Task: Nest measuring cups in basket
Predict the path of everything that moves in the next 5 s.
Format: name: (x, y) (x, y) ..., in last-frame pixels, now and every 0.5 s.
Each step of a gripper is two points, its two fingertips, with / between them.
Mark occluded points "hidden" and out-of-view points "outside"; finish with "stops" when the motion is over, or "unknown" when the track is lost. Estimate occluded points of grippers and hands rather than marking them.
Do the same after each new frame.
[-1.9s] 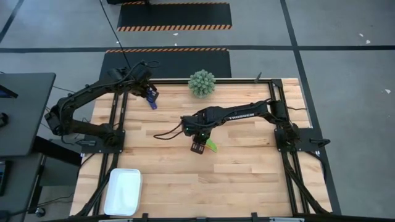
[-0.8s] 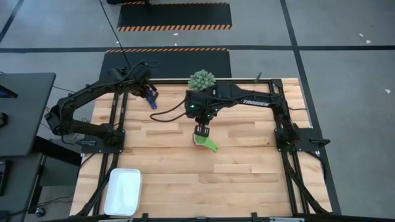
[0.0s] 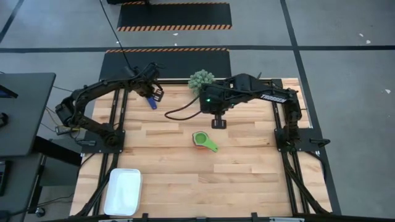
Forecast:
robot's left gripper: (150, 93)/(150, 94) (147, 86)/(149, 87) (152, 88)/(152, 88) (152, 93)/(155, 93) (151, 93)/(155, 94) (150, 92)/(154, 91) (149, 91)/(153, 91) (149, 92)/(153, 92) (148, 97)/(152, 97) stops
robot's right gripper: (211, 110)/(211, 110) (213, 112)/(213, 111) (213, 111)/(213, 111) (213, 111)/(213, 111) (213, 111)/(213, 111) (213, 110)/(213, 110) (213, 107)/(213, 107) (214, 106)/(214, 106) (214, 105)/(214, 105) stops

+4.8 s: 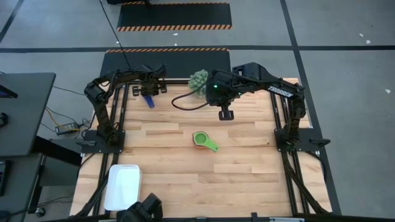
blue measuring cup: (147, 97) (148, 96) (149, 96) (149, 96) (149, 96) (147, 100) (146, 105) (154, 119) (172, 132) (198, 136) (201, 145)
robot's left gripper: (149, 96)/(153, 96) (150, 95)/(154, 94) (147, 93)/(151, 93) (148, 93)/(152, 92) (149, 93)/(153, 92) (149, 95)/(149, 95) (150, 100)/(150, 100) (158, 113)/(158, 113) (172, 125)/(173, 125) (200, 127)/(201, 127) (202, 137)/(203, 137)
robot's right gripper: (214, 103)/(214, 103) (214, 100)/(214, 99) (214, 98)/(214, 98) (214, 98)/(214, 98) (214, 98)/(214, 98) (215, 98)/(215, 98) (216, 100)/(216, 100) (225, 106)/(225, 106) (243, 125)/(243, 125) (247, 128)/(246, 128) (257, 131)/(257, 130)

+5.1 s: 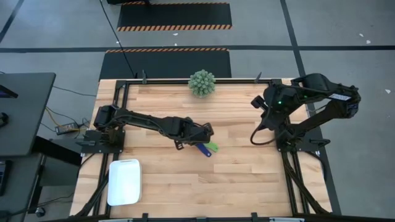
robot's left gripper: (201, 138)/(201, 138) (202, 137)/(202, 137) (202, 137)/(204, 137) (203, 137)/(204, 136) (202, 138)/(204, 137) (204, 136)/(206, 135) (186, 149)/(188, 149) (188, 151)/(188, 151) (192, 154)/(192, 154) (195, 155)/(195, 156) (197, 153)/(198, 153)
robot's right gripper: (258, 131)/(258, 131) (259, 131)/(259, 131) (259, 131)/(259, 131) (259, 131)/(259, 131) (259, 131)/(259, 131) (260, 132)/(260, 131) (240, 135)/(240, 134) (223, 133)/(223, 133) (216, 137)/(216, 137) (215, 142)/(215, 142) (215, 148)/(215, 148)

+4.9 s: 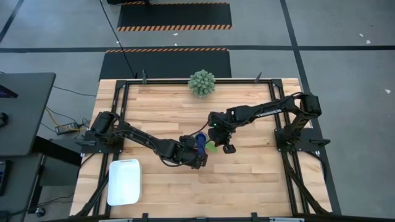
robot's left gripper: (197, 153)/(197, 153) (198, 153)/(198, 153) (198, 154)/(198, 154) (199, 154)/(199, 154) (199, 154)/(199, 154) (204, 157)/(204, 157) (206, 152)/(207, 152) (206, 154)/(206, 154) (199, 159)/(199, 159) (178, 143)/(178, 143) (175, 143)/(175, 143)
robot's right gripper: (215, 147)/(215, 147) (214, 141)/(214, 141) (209, 138)/(209, 138) (212, 133)/(212, 133) (210, 135)/(210, 135) (212, 142)/(212, 142) (213, 150)/(213, 150) (214, 147)/(214, 147) (221, 139)/(220, 139) (224, 135)/(224, 135) (223, 138)/(223, 138)

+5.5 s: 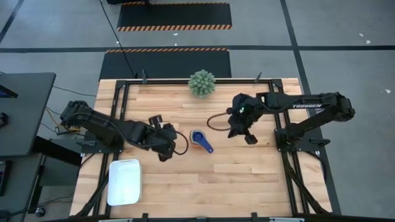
robot's left gripper: (170, 135)/(170, 135) (170, 130)/(170, 130) (170, 128)/(171, 128) (171, 130)/(171, 130) (171, 130)/(171, 130) (172, 131)/(172, 131) (181, 141)/(181, 141) (187, 146)/(187, 146) stops
robot's right gripper: (229, 139)/(228, 138) (241, 129)/(241, 129) (247, 128)/(247, 128) (245, 132)/(245, 132) (245, 132)/(245, 132) (245, 132)/(245, 132) (245, 132)/(244, 131) (243, 131)/(243, 130) (242, 130)/(242, 129) (242, 129)/(242, 128) (242, 134)/(242, 133)

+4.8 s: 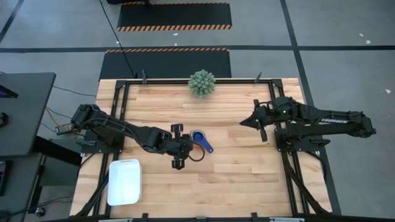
robot's left gripper: (188, 145)/(188, 146) (188, 145)/(188, 145) (188, 146)/(188, 146) (195, 151)/(195, 151) (197, 149)/(197, 150) (197, 145)/(198, 149) (197, 142)/(200, 154) (198, 140)/(198, 154) (199, 136)/(200, 150) stops
robot's right gripper: (240, 124)/(240, 123) (243, 140)/(243, 139) stops

